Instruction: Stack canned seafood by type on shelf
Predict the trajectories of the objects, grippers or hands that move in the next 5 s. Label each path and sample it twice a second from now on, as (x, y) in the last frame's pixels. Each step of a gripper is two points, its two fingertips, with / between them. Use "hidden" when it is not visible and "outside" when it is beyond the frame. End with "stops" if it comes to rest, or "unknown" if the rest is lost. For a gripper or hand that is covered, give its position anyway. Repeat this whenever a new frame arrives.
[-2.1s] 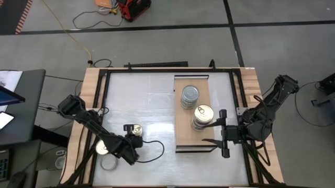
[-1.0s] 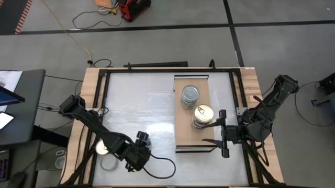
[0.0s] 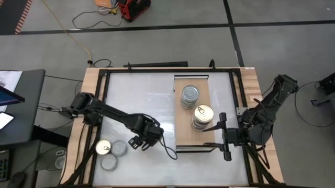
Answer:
gold pull-tab can: hidden hidden hidden hidden hidden hidden (204, 118) (206, 110) (208, 115) (205, 113) (206, 112)
robot's left gripper: (150, 133)/(142, 140) (145, 132)/(135, 137) (142, 127)/(136, 129) (148, 138)/(144, 144) (171, 128)/(168, 135) (190, 105)/(189, 112) (203, 111)/(203, 117) (203, 105)/(204, 109) (207, 111)/(208, 116) (204, 112)/(205, 117) (203, 111)/(205, 119)
robot's right gripper: (204, 143)/(203, 130) (204, 143)/(203, 130) (204, 143)/(203, 131) (208, 146)/(206, 133) (216, 130)/(215, 117) (221, 121)/(220, 109) (221, 118)/(220, 106) (218, 117)/(218, 105) (217, 116)/(217, 105) (214, 113)/(215, 103) (212, 114)/(213, 103)

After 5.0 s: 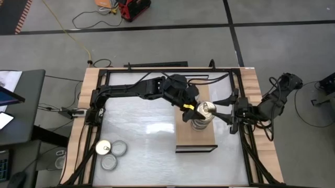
robot's left gripper: (203, 111)/(205, 119) (200, 108)/(201, 118) (200, 111)/(200, 121) (198, 111)/(198, 121) (196, 112)/(196, 122) (194, 109)/(193, 120) (185, 109)/(181, 124) (174, 142)/(167, 156) (163, 123)/(162, 135) (152, 100)/(155, 110) (159, 103)/(161, 113)
robot's right gripper: (212, 114)/(213, 103) (215, 116)/(215, 105) (215, 116)/(215, 105) (214, 116)/(215, 105) (214, 116)/(215, 105) (214, 116)/(215, 105) (219, 121)/(219, 110) (226, 126)/(225, 115) (219, 120)/(221, 111) (215, 105)/(219, 97) (214, 100)/(220, 93)

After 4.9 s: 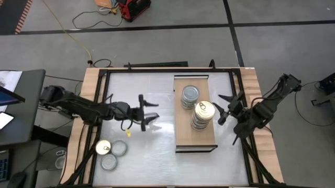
silver can: (119, 148) (119, 148) (119, 148) (119, 148) (121, 145) (126, 137) (131, 129) (135, 122) (137, 118) (137, 118) (138, 114)
silver can: (109, 162) (109, 162) (109, 162) (109, 162) (109, 162) hidden hidden hidden (130, 133) (131, 133) (131, 126)
robot's left gripper: (159, 106)/(160, 116) (159, 102)/(161, 111) (160, 111)/(158, 122) (145, 133)/(143, 142) (128, 144)/(127, 154) (117, 153)/(116, 163) (121, 139)/(118, 148) (131, 119)/(131, 127) (134, 133)/(133, 142) (131, 135)/(130, 144) (126, 132)/(124, 140)
robot's right gripper: (213, 102)/(219, 95) (213, 99)/(220, 92) (210, 114)/(214, 105) (211, 128)/(213, 118) (213, 128)/(214, 118) stops

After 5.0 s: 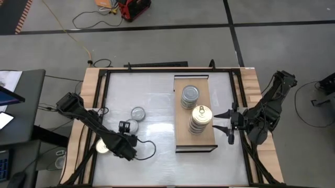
gold pull-tab can: (103, 147) (103, 147) (103, 147) (112, 145) (123, 142) (134, 140) (144, 129) (146, 126) stops
robot's left gripper: (126, 132)/(124, 140) (113, 135)/(110, 143) (109, 136)/(107, 143) (121, 130)/(119, 136) (136, 127)/(135, 133) (138, 142)/(135, 149) (138, 123)/(138, 129) (145, 128)/(143, 134) (145, 127)/(144, 131) stops

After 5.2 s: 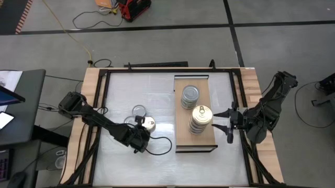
gold pull-tab can: (148, 125) (148, 139) (146, 152) (145, 156) (145, 155) (146, 151) hidden (147, 151) stops
robot's left gripper: (145, 131)/(145, 131) (143, 136)/(143, 136) (138, 137)/(138, 138) (134, 152)/(139, 162) (138, 152)/(144, 161) (141, 144)/(149, 152) (145, 141)/(153, 148) (143, 149)/(151, 158) (138, 150)/(146, 158) (142, 149)/(151, 156) (140, 146)/(147, 153)
robot's right gripper: (212, 124)/(214, 114) (212, 124)/(214, 115) (212, 123)/(214, 114) (212, 124)/(213, 114) (211, 124)/(213, 114) (211, 131)/(212, 122) (211, 138)/(212, 128) stops

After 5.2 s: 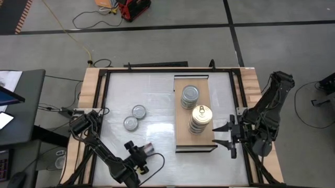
gold pull-tab can: (147, 150) (148, 147) (148, 128) (159, 112) (168, 117) (177, 121) (186, 123) (195, 116) (203, 110) (203, 112) (204, 114)
robot's left gripper: (145, 147)/(148, 153) (147, 145)/(149, 151) (148, 127)/(150, 130) (161, 112)/(158, 115) (168, 131)/(165, 134) (176, 132)/(175, 135) (184, 119)/(184, 122) (194, 108)/(192, 112) (204, 107)/(201, 111) (204, 110)/(201, 114) (205, 109)/(200, 115)
robot's right gripper: (213, 140)/(213, 130) (213, 143)/(213, 132) (220, 145)/(218, 132) (223, 138)/(222, 125) (233, 131)/(231, 118) (227, 129)/(226, 116) (228, 118)/(229, 106) (230, 114)/(231, 102) (229, 115)/(229, 103) (229, 115)/(229, 103) (226, 115)/(227, 104)

